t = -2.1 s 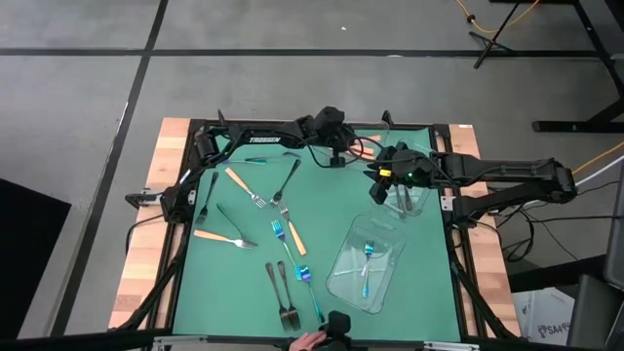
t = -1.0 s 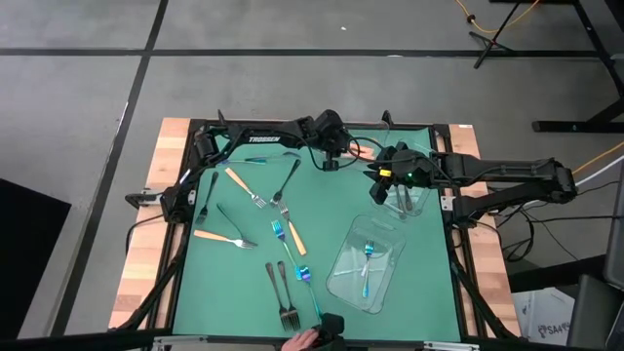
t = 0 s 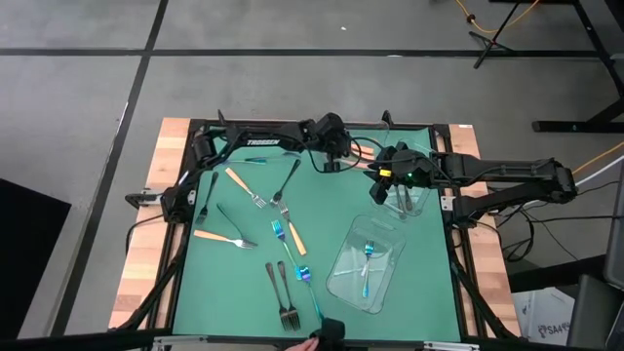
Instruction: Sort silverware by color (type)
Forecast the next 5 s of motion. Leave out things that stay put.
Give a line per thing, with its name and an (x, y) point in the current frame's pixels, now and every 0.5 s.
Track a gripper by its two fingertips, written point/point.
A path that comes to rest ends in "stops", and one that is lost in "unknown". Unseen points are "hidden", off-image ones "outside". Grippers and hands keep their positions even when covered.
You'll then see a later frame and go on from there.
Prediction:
robot's left gripper: (347, 146)/(347, 151) (339, 145)/(339, 148) (301, 137)/(302, 140) (284, 149)/(285, 152) (275, 155)/(276, 158) (274, 156)/(275, 158) (277, 152)/(278, 155) (279, 154)/(280, 157) (274, 157)/(274, 160) (276, 158)/(276, 158) (282, 159)/(282, 159)

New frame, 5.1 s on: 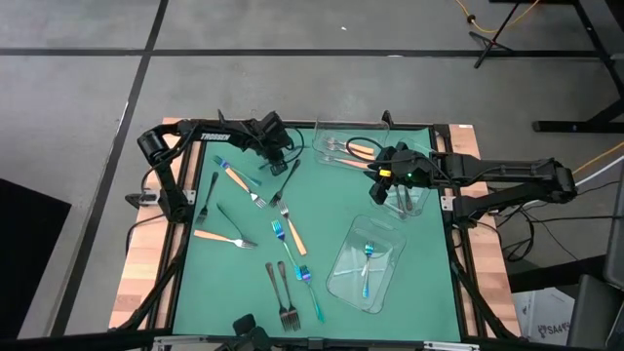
iridescent blue fork: (279, 154) (289, 141) (317, 159) (326, 174) (328, 177) (329, 177) (329, 177) (329, 177) (329, 177) (330, 177) (335, 183)
robot's left gripper: (284, 159)/(284, 159) (289, 144)/(289, 144) (321, 160)/(321, 160) (332, 180)/(332, 180) (333, 183)/(333, 184) (332, 184)/(332, 184) (332, 184)/(332, 185) (332, 183)/(332, 183) (333, 180)/(333, 181) (333, 181)/(332, 182) (331, 181)/(330, 188)
robot's right gripper: (365, 172)/(368, 167) (364, 171)/(367, 167) (348, 167)/(351, 162) (332, 176)/(332, 169) (332, 182)/(332, 175) (333, 189)/(333, 182) (331, 185)/(331, 178) (331, 183)/(331, 178) (331, 180)/(331, 180) (331, 181)/(331, 181) (336, 183)/(336, 183)

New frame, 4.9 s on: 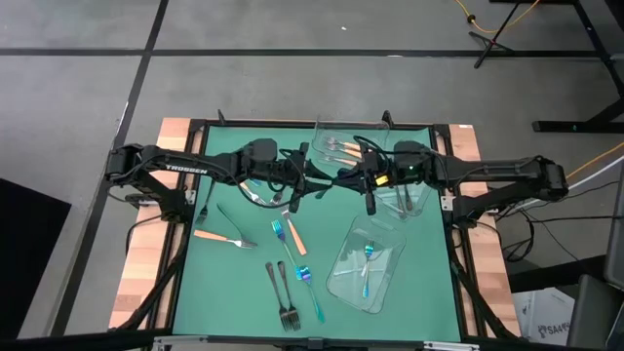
iridescent blue fork: (331, 179) (350, 196) (363, 229) (367, 255) (366, 266) stops
robot's left gripper: (332, 180)/(331, 187) (326, 187)/(325, 195) (325, 188)/(324, 196) (324, 193)/(323, 201) (324, 198)/(322, 206) (323, 198)/(322, 206) (323, 198)/(322, 206) (320, 197)/(320, 204) (315, 182)/(316, 189) (307, 168)/(310, 175) (291, 175)/(295, 181)
robot's right gripper: (333, 182)/(333, 182) (350, 192)/(350, 192) (359, 225)/(359, 225) (364, 252)/(364, 252) (361, 261)/(361, 261) (360, 258)/(360, 258) (358, 259)/(361, 257) (359, 259)/(362, 257) (361, 255)/(363, 252) (359, 216)/(361, 212) (355, 192)/(357, 188)

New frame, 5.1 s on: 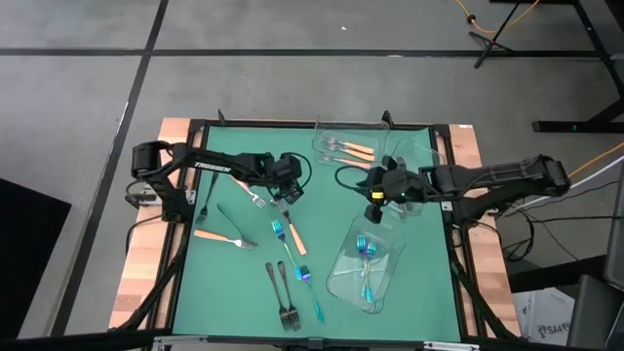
black fork: (286, 182) (286, 182) (286, 182) (287, 183) (292, 184) (301, 184) (320, 188) (335, 194) (344, 199) stops
robot's left gripper: (288, 176)/(292, 181) (283, 181)/(287, 186) (283, 186)/(287, 190) (285, 186)/(285, 187) (293, 184)/(293, 184) (303, 186)/(304, 187) (322, 189)/(322, 189) (334, 195)/(334, 195) (338, 195)/(338, 196) stops
robot's right gripper: (355, 190)/(357, 186) (356, 188)/(357, 183) (356, 188)/(358, 184) (356, 188)/(358, 184) (356, 188)/(358, 184) (357, 188)/(358, 184) (354, 188)/(357, 183) (347, 191)/(350, 181) (346, 196)/(349, 189) (348, 211)/(350, 204) (348, 209)/(349, 206)

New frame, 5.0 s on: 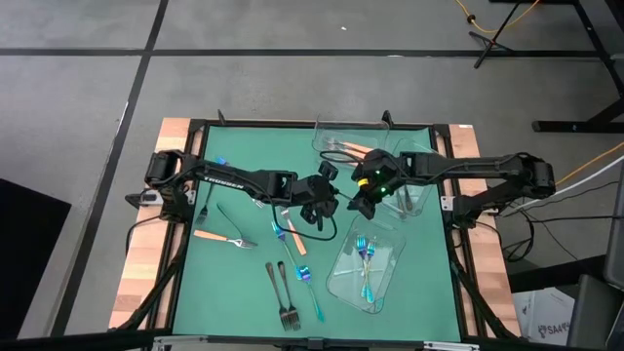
black fork: (343, 196) (343, 196) (342, 196) (346, 191) (354, 179) (370, 168) (407, 162) (413, 172) (405, 181) stops
robot's left gripper: (338, 191)/(338, 191) (338, 190)/(337, 192) (340, 190)/(338, 192) (341, 192)/(340, 195) (340, 201)/(339, 204) (334, 200)/(333, 203) stops
robot's right gripper: (348, 209)/(349, 206) (349, 205)/(349, 205) (348, 203)/(348, 203) (348, 202)/(348, 202) (352, 198)/(352, 198) (382, 182)/(382, 182) (414, 172)/(414, 172) (418, 184)/(418, 184) (406, 188)/(406, 188) stops

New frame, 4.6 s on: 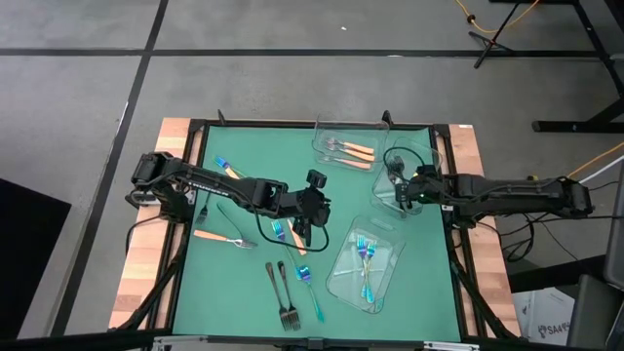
robot's left gripper: (330, 200)/(329, 203) (330, 200)/(329, 203) (330, 200)/(329, 203) (324, 197)/(323, 200) (302, 193)/(302, 196) (282, 186)/(282, 189) (260, 185)/(259, 188) (251, 188)/(250, 191) stops

